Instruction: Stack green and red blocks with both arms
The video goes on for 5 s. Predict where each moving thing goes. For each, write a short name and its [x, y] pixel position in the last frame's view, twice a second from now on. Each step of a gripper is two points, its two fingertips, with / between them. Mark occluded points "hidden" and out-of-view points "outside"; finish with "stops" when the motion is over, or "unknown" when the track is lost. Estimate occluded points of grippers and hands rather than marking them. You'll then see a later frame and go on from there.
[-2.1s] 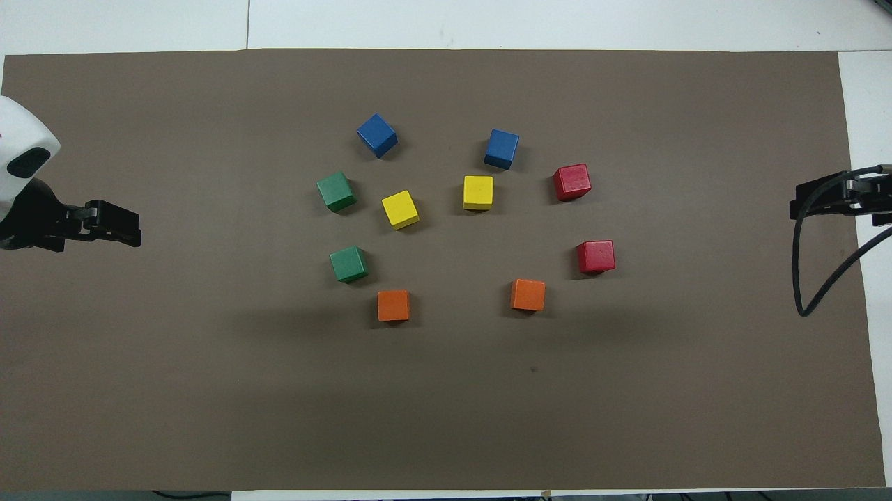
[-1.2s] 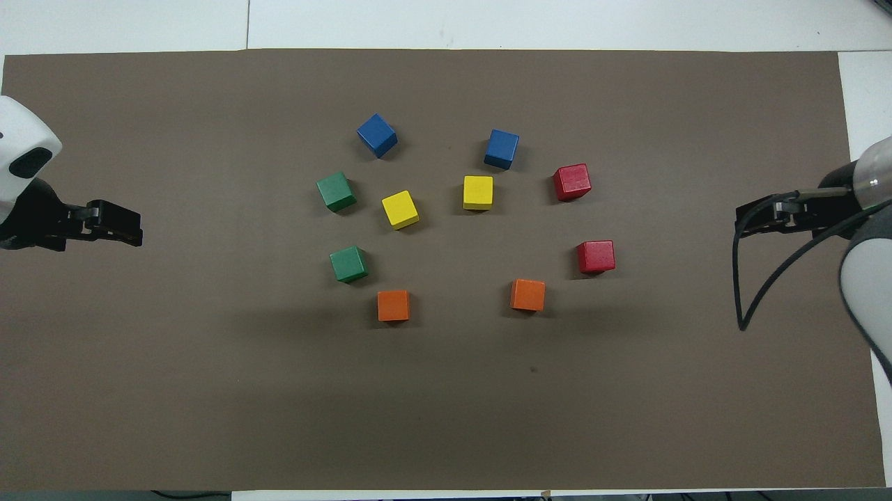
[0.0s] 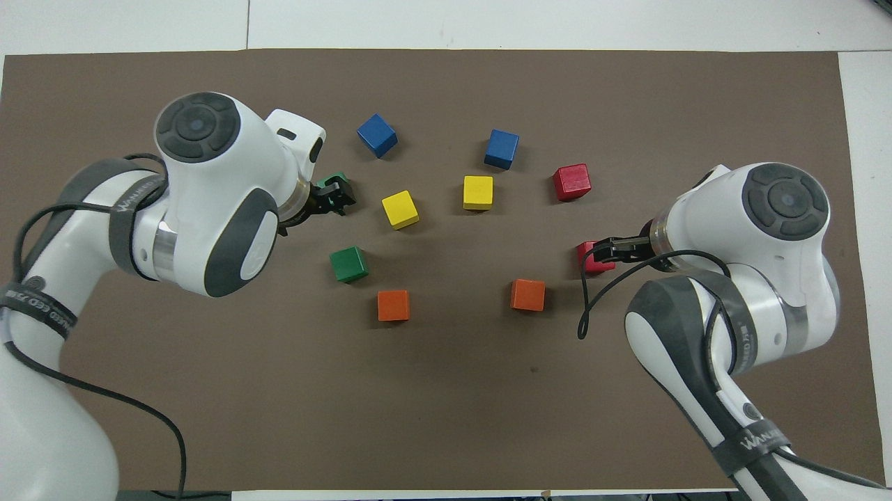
green block: [348, 264] [348, 264] [348, 264] [348, 264] [348, 264] [347, 264] [233, 248] [184, 236] [171, 230] stops
red block: [596, 256] [596, 256] [596, 256] [596, 256] [596, 256] [596, 256] [596, 256] [631, 246] [680, 231] [713, 222] [711, 223]
robot's left gripper: [338, 207]/[285, 227] [362, 232]/[314, 251] [364, 239]/[318, 259] [374, 250]/[328, 269] [375, 254]/[330, 272] [364, 263]/[339, 273] [244, 244]/[214, 250] [178, 227]/[149, 233] [179, 224]/[151, 229] [183, 227]/[155, 230] [188, 228]/[160, 231]
robot's right gripper: [662, 253]/[606, 255] [642, 242]/[590, 243] [637, 243]/[586, 244] [626, 249]/[576, 250] [624, 253]/[575, 255] [622, 253]/[573, 254] [613, 255]/[579, 256] [629, 247]/[600, 247] [714, 229]/[684, 230] [731, 221]/[702, 222] [727, 221]/[699, 222]

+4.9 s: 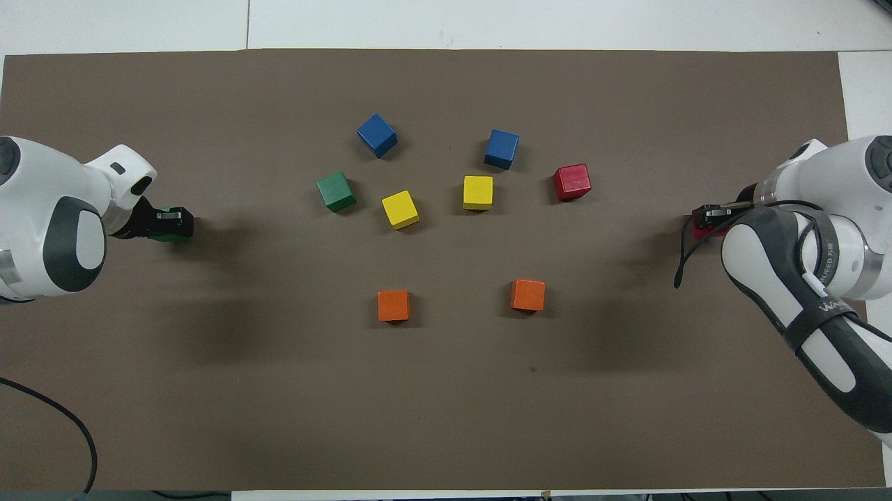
robot's left gripper: [186, 228]/[158, 231] [193, 234]/[165, 237] [195, 237]/[167, 239] [202, 237]/[156, 240] [214, 185]/[163, 191] [287, 154]/[236, 169] [339, 147]/[292, 167] [348, 165]/[304, 187] [354, 175]/[310, 196] [358, 179]/[315, 201] [356, 183]/[320, 202]
robot's right gripper: [728, 221]/[699, 222] [725, 221]/[697, 222] [723, 221]/[695, 222] [724, 223]/[692, 224] [735, 205]/[684, 209] [673, 176]/[617, 183] [626, 165]/[574, 172] [611, 158]/[559, 164] [601, 167]/[552, 171] [596, 175]/[549, 180] [586, 180]/[558, 182]

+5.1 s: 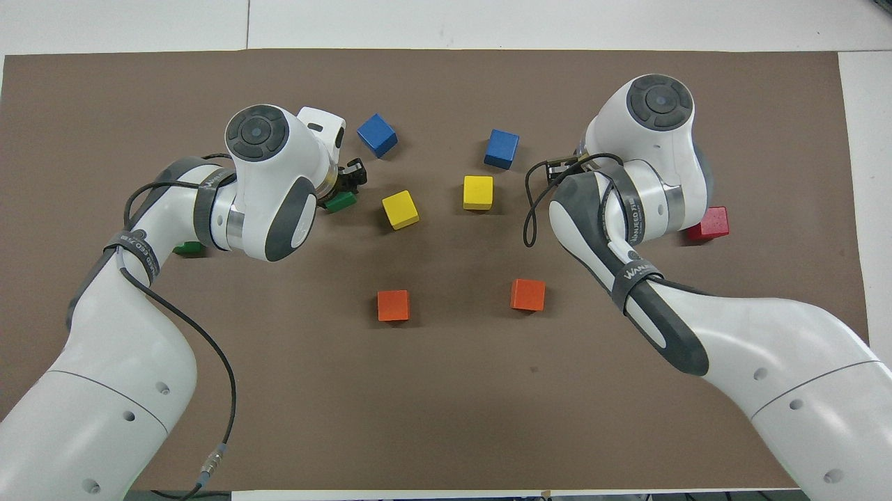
green block: [336, 192] [288, 194] [162, 204] [151, 221] [151, 228] [152, 231] stops
red block: hidden [665, 181] [721, 205] [729, 213] stops
robot's left gripper: [353, 185]/[324, 200] [305, 189]/[277, 199] [182, 202]/[150, 204] [177, 221]/[147, 220] [171, 231]/[142, 229] [172, 233]/[142, 231] [174, 233]/[145, 232] [176, 235]/[146, 235] [178, 234]/[148, 234] [178, 235]/[149, 234] [189, 238]/[138, 238]
robot's right gripper: [589, 180]/[562, 182] [685, 177]/[653, 176] [730, 202]/[699, 202] [741, 209]/[710, 209] [737, 217]/[706, 217] stops

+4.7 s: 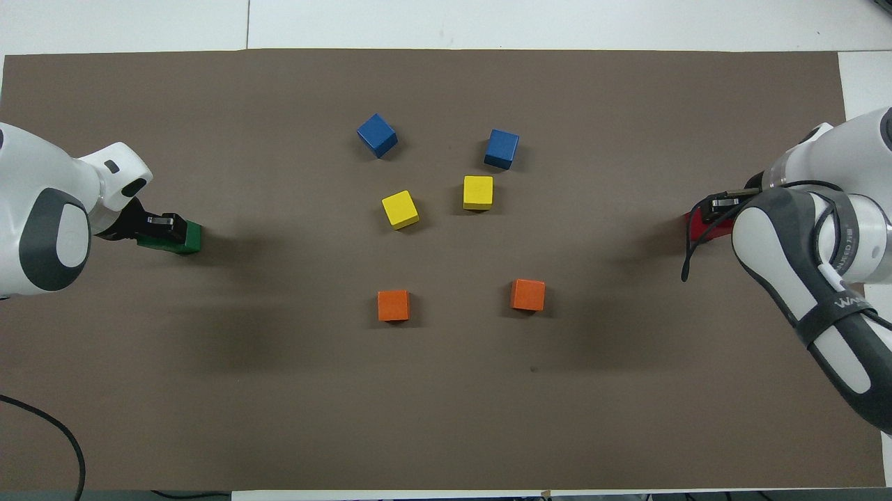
robot's left gripper: [179, 235]/[148, 235] [187, 237]/[136, 236] [159, 216]/[102, 216] [112, 234]/[45, 234] [108, 239]/[39, 239] [114, 232]/[45, 230] [118, 232]/[49, 231] [111, 231]/[41, 231] stops
robot's right gripper: [736, 216]/[706, 217] [737, 215]/[707, 215] [740, 215]/[707, 216] [748, 217]/[701, 218] [766, 200]/[711, 203] [832, 196]/[762, 200] [847, 205]/[772, 211] [859, 216]/[781, 222] [869, 235]/[791, 240] stops

